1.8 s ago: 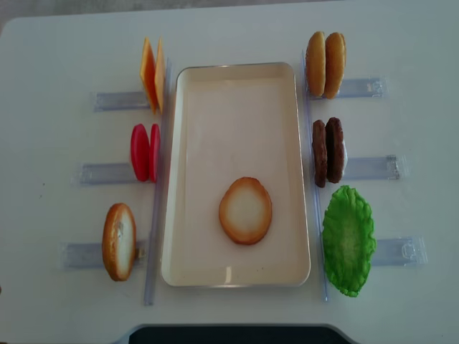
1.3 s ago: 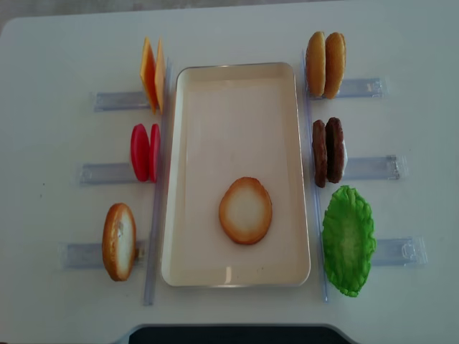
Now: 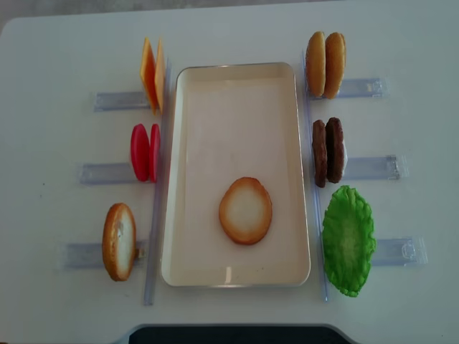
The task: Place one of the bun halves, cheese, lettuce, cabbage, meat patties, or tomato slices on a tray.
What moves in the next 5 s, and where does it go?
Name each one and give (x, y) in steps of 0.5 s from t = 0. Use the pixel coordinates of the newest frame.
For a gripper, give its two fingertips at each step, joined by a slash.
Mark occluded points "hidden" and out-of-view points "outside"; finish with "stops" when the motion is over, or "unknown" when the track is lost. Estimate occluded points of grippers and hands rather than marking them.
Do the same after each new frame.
black robot gripper: outside outside outside outside outside (375, 238)/(395, 252) (355, 219)/(373, 236) (342, 211)/(360, 230) (336, 214)/(354, 233) (331, 217)/(348, 236) (330, 219)/(355, 235)

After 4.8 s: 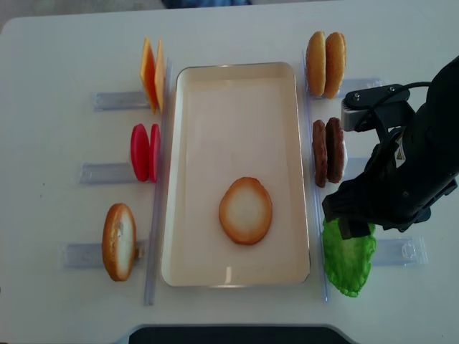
green lettuce leaf: (349, 240) (347, 242) (339, 241) (297, 221) (264, 181) (241, 170) (224, 179) (223, 151) (220, 164) (216, 183) (213, 201)
black robot gripper: (329, 218)/(349, 236) (333, 222)/(360, 236) (333, 223)/(351, 238) (297, 197)/(306, 215) (269, 156)/(273, 175) (252, 146)/(250, 165) (237, 159)/(236, 176) (233, 137)/(233, 152) (229, 149)/(230, 163) (226, 166)/(226, 180) (223, 183)/(223, 196)

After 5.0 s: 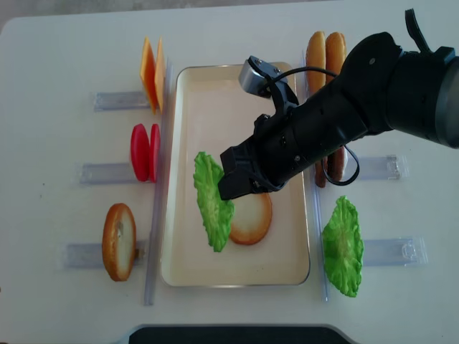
green lettuce leaf: (213, 201) (217, 201) (221, 201) (226, 200) (229, 199) (230, 203) (232, 207) (231, 210) (232, 212) (235, 214) (237, 214)
black robot gripper: (222, 183)/(222, 196) (226, 183)/(227, 195) (230, 183)/(231, 194) (234, 182)/(236, 193) (238, 180)/(240, 192) (240, 184)/(241, 196) (242, 189)/(244, 200) (241, 186)/(243, 198) (239, 185)/(242, 198) (243, 176)/(247, 189) (256, 147)/(262, 160)

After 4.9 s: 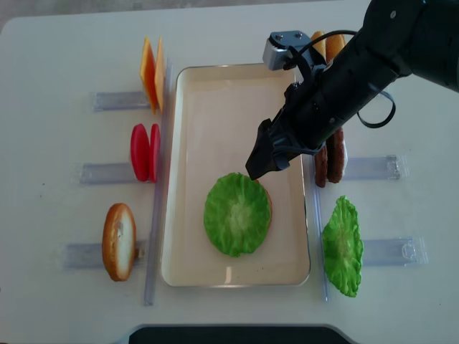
black robot gripper: (247, 166)/(253, 178) (283, 86)/(291, 103) (328, 18)/(337, 36) (408, 9)/(410, 20) outside outside outside outside outside outside outside

